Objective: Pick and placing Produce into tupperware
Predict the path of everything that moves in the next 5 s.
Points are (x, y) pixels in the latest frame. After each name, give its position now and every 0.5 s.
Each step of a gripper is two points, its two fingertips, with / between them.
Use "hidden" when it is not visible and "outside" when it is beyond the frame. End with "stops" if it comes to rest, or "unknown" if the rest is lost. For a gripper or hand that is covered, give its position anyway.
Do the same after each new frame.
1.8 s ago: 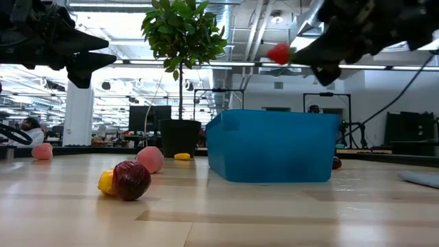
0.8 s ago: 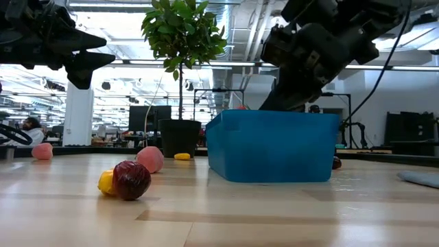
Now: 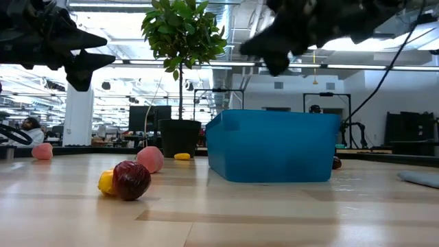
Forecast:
pink peach: (150, 160) (150, 160) (150, 160) (150, 160) (150, 160) (150, 160) (150, 160) (148, 160) (145, 160) (142, 160) (148, 132)
robot's left gripper: (115, 60)/(107, 46) (115, 61)/(108, 46) (115, 61)/(108, 46) (115, 61)/(108, 46) (115, 61)/(108, 47) (116, 66)/(110, 51) (121, 85)/(113, 72) (144, 104)/(135, 97) (167, 140)/(155, 133) (154, 161)/(143, 154) (149, 165)/(140, 159)
robot's right gripper: (244, 46)/(243, 50) outside outside (352, 23)/(349, 27) (345, 55)/(342, 58) (345, 58)/(343, 62) stops

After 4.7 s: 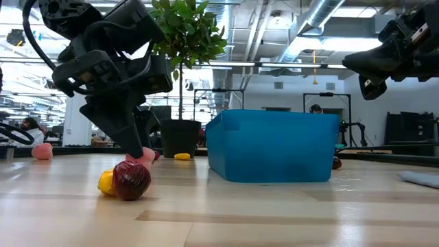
pink peach: (141, 160) (154, 114) (167, 67) (177, 30) hidden (89, 4) (99, 27) (109, 49) (115, 60) (115, 59) (116, 45)
robot's left gripper: (151, 163)/(141, 156) (151, 161)/(145, 157) (177, 130)/(173, 124) (176, 15)/(172, 6) outside (101, 13)/(95, 5) (114, 44)/(109, 36) (115, 58)/(110, 57) (120, 58)/(119, 63) (120, 56)/(120, 62) (120, 49)/(119, 42)

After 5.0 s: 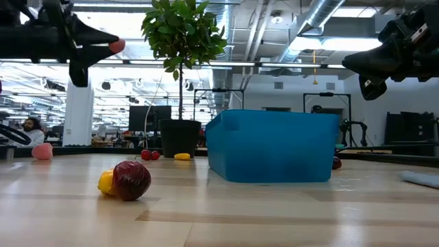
pink peach: (116, 45) (115, 41) (116, 43) (124, 59) (147, 64) (197, 54) (232, 76) hidden hidden hidden hidden
robot's left gripper: (120, 49)/(119, 42) (115, 38)/(114, 28) (120, 51)/(119, 41) (126, 69)/(127, 61) (148, 73)/(150, 65) (204, 55)/(205, 48) (240, 79)/(242, 72) (234, 106)/(238, 101) (232, 107)/(237, 100) (201, 44)/(202, 36) (154, 1)/outside

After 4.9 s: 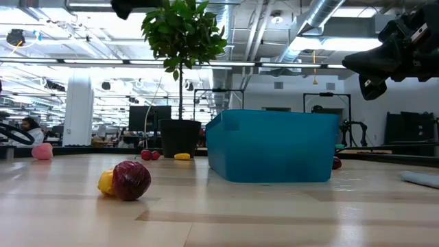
robot's left gripper: (161, 3)/outside outside (111, 12)/outside (109, 36)/(101, 26) (116, 54)/(112, 46) (119, 64)/(117, 57) (119, 67)/(117, 61) (119, 68)/(117, 61) (119, 68)/(116, 60) stops
robot's right gripper: (345, 61)/(343, 65) (345, 60)/(342, 64) (344, 42)/(341, 47) (338, 54)/(337, 57) (336, 63)/(335, 67) (325, 88)/(324, 90) (304, 117)/(305, 119) (310, 129)/(313, 133) (320, 131)/(325, 135) (323, 144)/(337, 153) (323, 157)/(334, 164)

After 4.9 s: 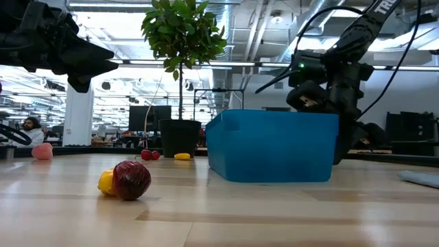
small dark red fruit: hidden hidden hidden (290, 76) (301, 31) (327, 1) (359, 2) (368, 14) (360, 21) (351, 28) (343, 35)
robot's right gripper: (323, 156)/(335, 164) (318, 157)/(325, 161) (309, 146)/(311, 147) (297, 101)/(298, 102) (300, 23)/(300, 24) outside (367, 3)/(365, 4) (374, 16)/(372, 17) (374, 14)/(373, 15) (361, 24)/(361, 25) (347, 37)/(347, 38)

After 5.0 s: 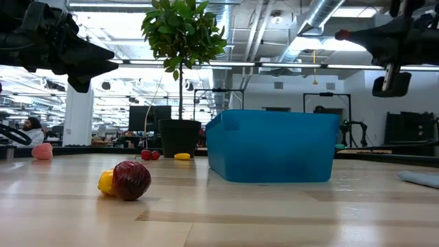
small dark red fruit: (343, 35) (342, 35) (341, 35) (338, 33) (335, 31) (322, 29) (309, 29) (296, 29) (271, 36) (265, 67) hidden
robot's right gripper: (347, 37)/(347, 38) (345, 53)/(345, 54) (346, 40)/(345, 42) (348, 31)/(347, 32) (340, 32)/(340, 32) (329, 35)/(328, 36) (316, 28)/(315, 30) (308, 30)/(307, 32) (275, 38)/(274, 42) (276, 67)/(275, 70) (278, 83)/(277, 87)

